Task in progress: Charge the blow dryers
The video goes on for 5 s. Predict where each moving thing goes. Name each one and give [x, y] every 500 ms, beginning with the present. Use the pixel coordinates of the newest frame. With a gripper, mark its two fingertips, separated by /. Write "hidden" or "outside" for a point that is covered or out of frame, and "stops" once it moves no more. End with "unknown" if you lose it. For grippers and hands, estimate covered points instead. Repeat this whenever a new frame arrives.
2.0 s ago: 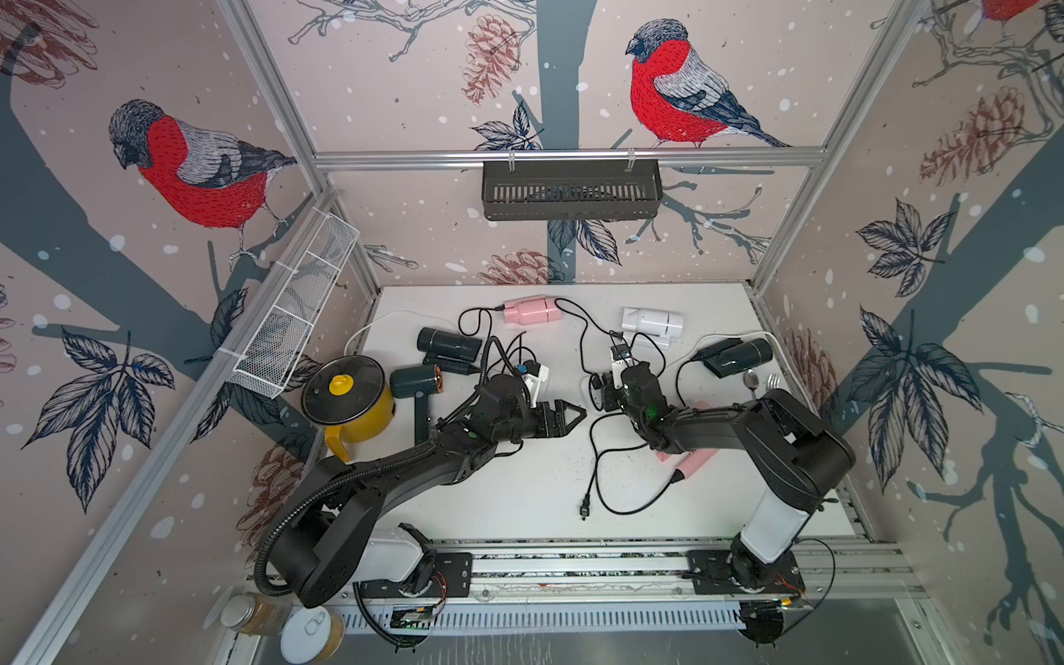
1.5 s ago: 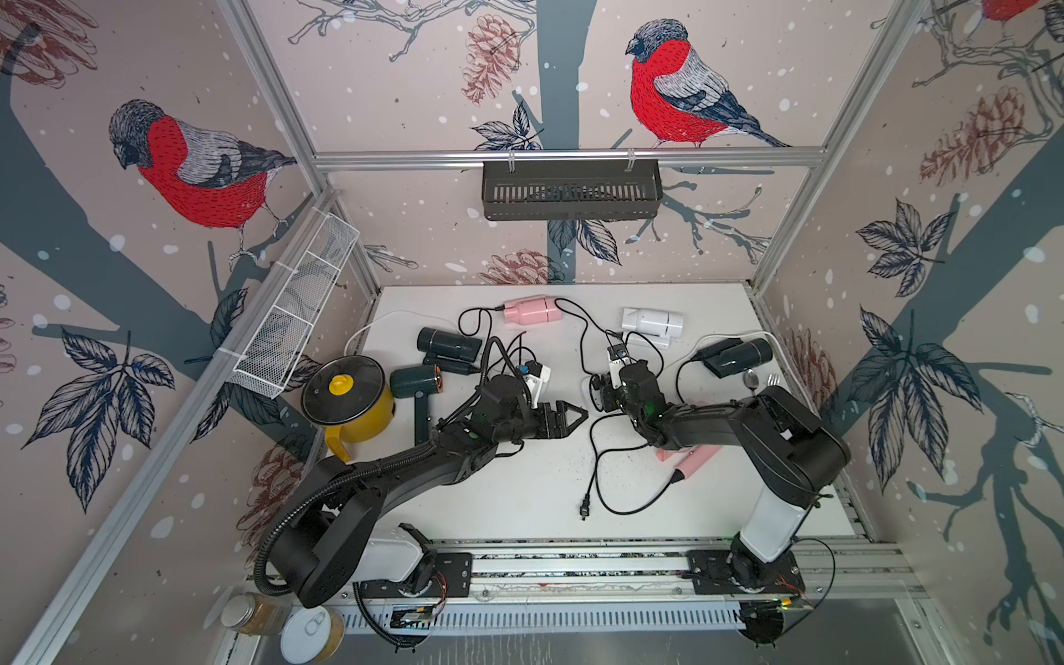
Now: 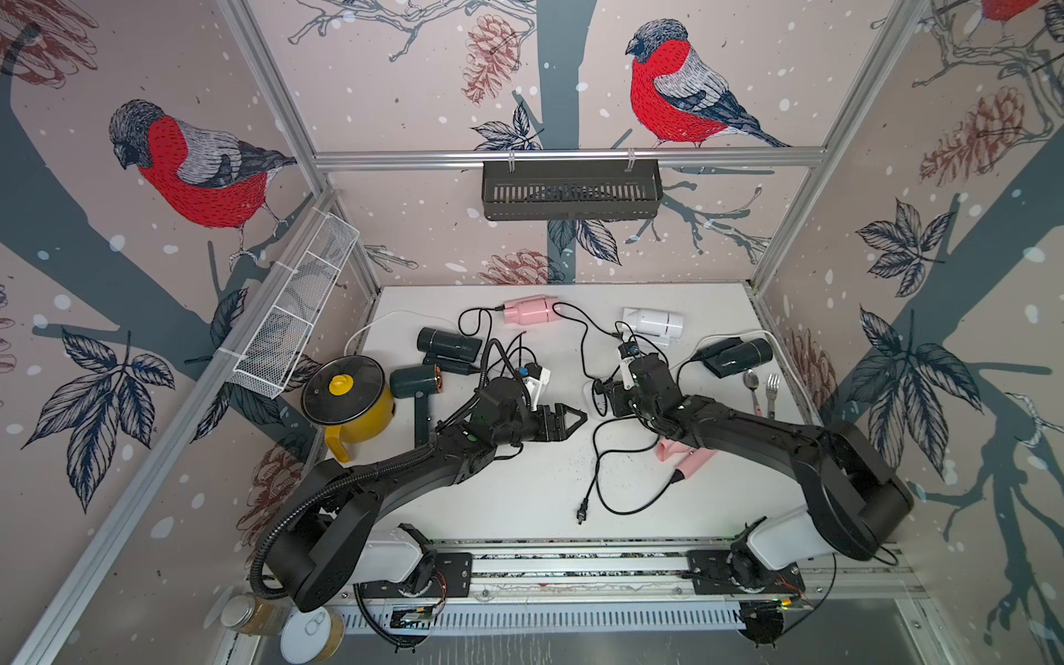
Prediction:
black plug of the large pink blow dryer: [583, 509] [583, 509] [583, 509] [583, 509] [583, 509] [583, 509] [583, 509] [583, 509] [583, 509] [583, 505] [577, 483]
robot's left gripper: [563, 419]/[586, 418] [565, 416]/[585, 416] [568, 412]/[585, 411] [561, 408]/[577, 406] [562, 410]/[577, 407] [560, 414]/[576, 411] [574, 433]/[592, 436] [588, 490]/[609, 497] [583, 487]/[602, 493] [583, 487]/[602, 492] [578, 441]/[597, 444]
robot's right gripper: [606, 388]/[620, 385] [612, 419]/[625, 417] [594, 423]/[617, 414] [602, 398]/[605, 397] [607, 369]/[610, 368] [598, 376]/[602, 373] [587, 368]/[600, 363] [641, 386]/[659, 386] [638, 413]/[654, 411] [643, 421]/[648, 419] [640, 392]/[642, 391]

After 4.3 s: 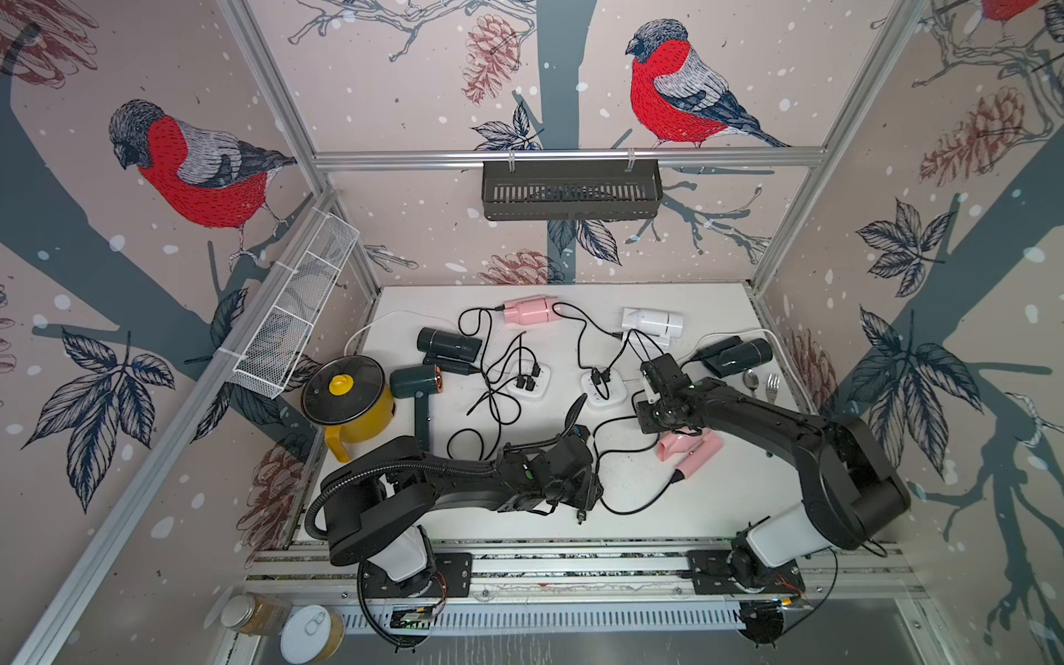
black plug of the large pink blow dryer: [583, 509] [581, 495] [569, 460] [557, 426] [558, 452] [574, 457] [571, 452] [570, 446] [571, 439] [588, 426] [605, 412]
robot's left gripper: [583, 487]/[602, 492] [574, 467]/[592, 469] [569, 412]/[591, 415] [560, 396]/[586, 403] [560, 393]/[582, 399] [580, 397]/[581, 398] [580, 378]/[581, 378] [574, 374]/[576, 374] [576, 374]/[577, 374] [578, 373]/[579, 373] [569, 373]/[584, 372]
robot's right gripper: [640, 421]/[655, 419] [640, 401]/[642, 401] [632, 386]/[634, 385] [621, 384]/[623, 383] [615, 390]/[616, 388] [619, 383]/[625, 379] [613, 403]/[625, 394] [581, 424]/[593, 417] [567, 423]/[580, 418] [564, 426]/[572, 423] [598, 401]/[601, 400]

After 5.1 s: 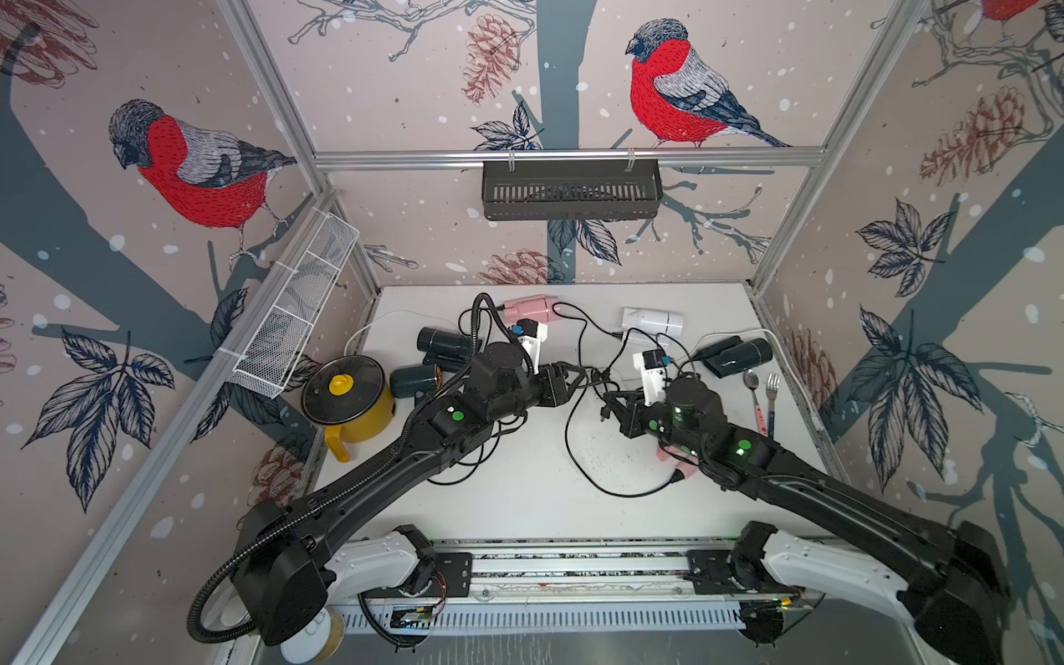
black plug of the large pink blow dryer: [607, 411] [617, 409] [615, 420] [626, 447] [628, 455] [629, 447] [622, 427] [607, 415] stops
robot's left gripper: [568, 373]/[585, 372] [568, 383]/[586, 382] [552, 375]/[572, 375] [575, 362]/[595, 366] [585, 386]/[607, 389] [611, 392]/[628, 392] [613, 376]/[629, 374] [617, 370]/[632, 367] [609, 369]/[625, 366] [575, 361]/[593, 360] [575, 415]/[589, 425]
robot's right gripper: [606, 395]/[610, 394] [619, 393]/[623, 391] [610, 410]/[613, 408] [621, 439]/[625, 438] [624, 445]/[627, 445] [625, 435]/[629, 434] [619, 413]/[623, 412] [595, 398]/[598, 396] [600, 383]/[603, 381] [601, 395]/[604, 394] [598, 412]/[601, 410]

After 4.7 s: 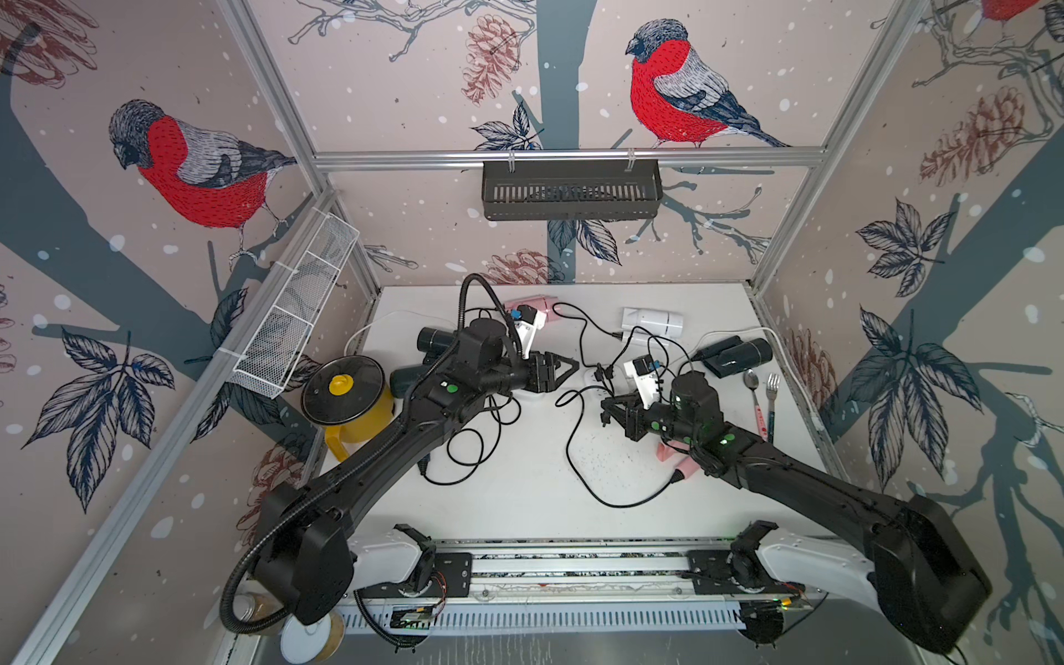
robot's left gripper: [561, 365]/[578, 368] [585, 428]/[599, 438] [593, 425]/[606, 434] [603, 432]/[611, 440] [597, 431]/[604, 437] [597, 437]/[606, 446] [597, 440]/[606, 450] [597, 437]/[605, 447] [595, 433]/[603, 443] [572, 401]/[610, 433] [548, 393]/[586, 407]
robot's right gripper: [602, 404]/[605, 402] [595, 415]/[597, 414] [595, 419]/[596, 417] [594, 418]/[595, 417] [595, 418]/[600, 413] [601, 431]/[608, 430] [600, 440]/[604, 440] [599, 440]/[602, 440] [597, 436]/[599, 436] [606, 419]/[609, 418] [601, 407]/[606, 406]

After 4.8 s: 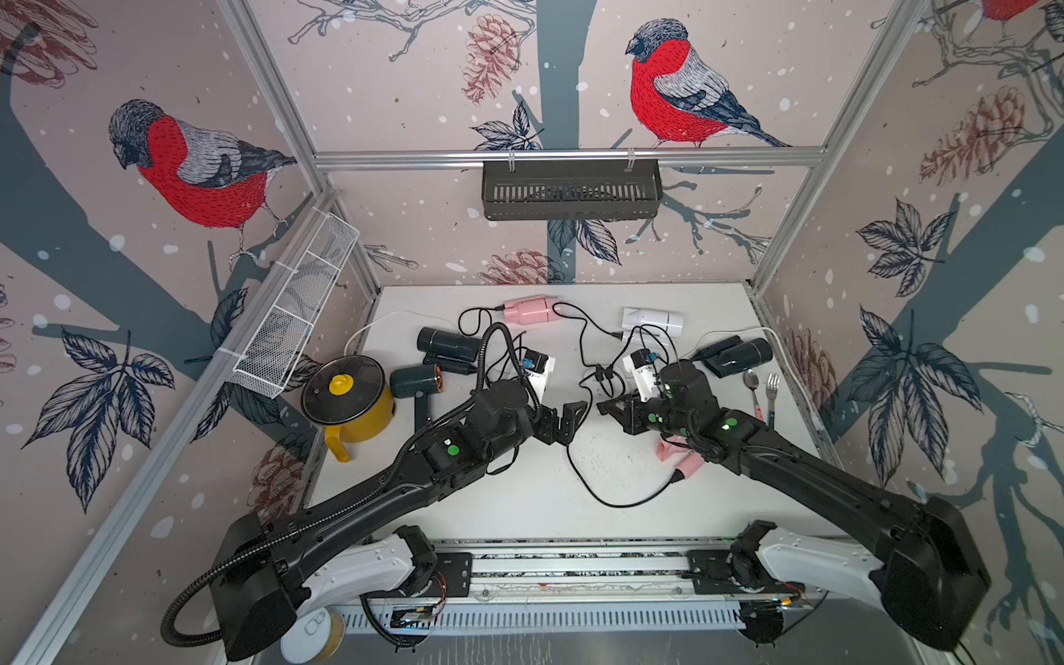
black plug of the large pink blow dryer: [605, 407] [603, 393] [602, 379] [605, 374] [605, 372] [604, 369] stops
robot's right gripper: [604, 405]/[608, 404] [599, 405]/[604, 403] [604, 387]/[609, 385] [608, 383]/[613, 382] [607, 382]/[612, 380] [609, 383]/[615, 381] [604, 380]/[609, 379] [600, 378]/[605, 377] [596, 373]/[600, 372] [598, 370]/[616, 367] [621, 379]/[642, 373]

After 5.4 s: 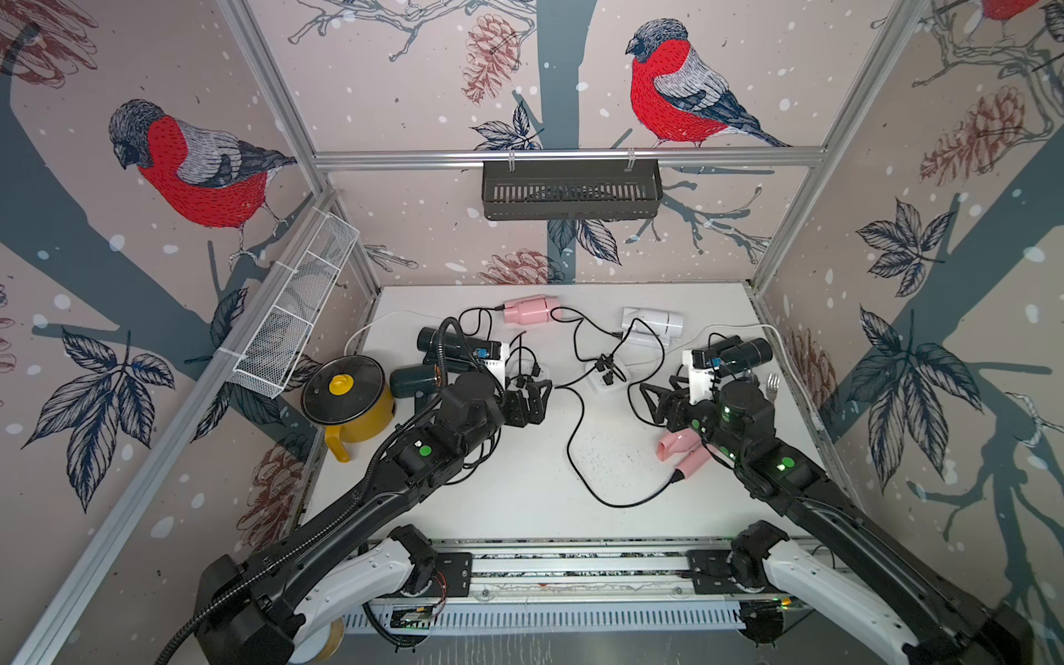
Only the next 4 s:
robot's left gripper: [509, 379]/[548, 382] [432, 394]/[475, 387] [403, 409]/[445, 399] [404, 392]/[446, 383] [415, 387]/[455, 383] [413, 373]/[453, 369] stops
robot's right gripper: [642, 386]/[670, 379] [664, 379]/[702, 382] [683, 373]/[727, 384] [695, 368]/[739, 381] [711, 372]/[755, 388] [719, 376]/[763, 390] [709, 367]/[753, 377] [710, 368]/[754, 378] [698, 367]/[741, 370]

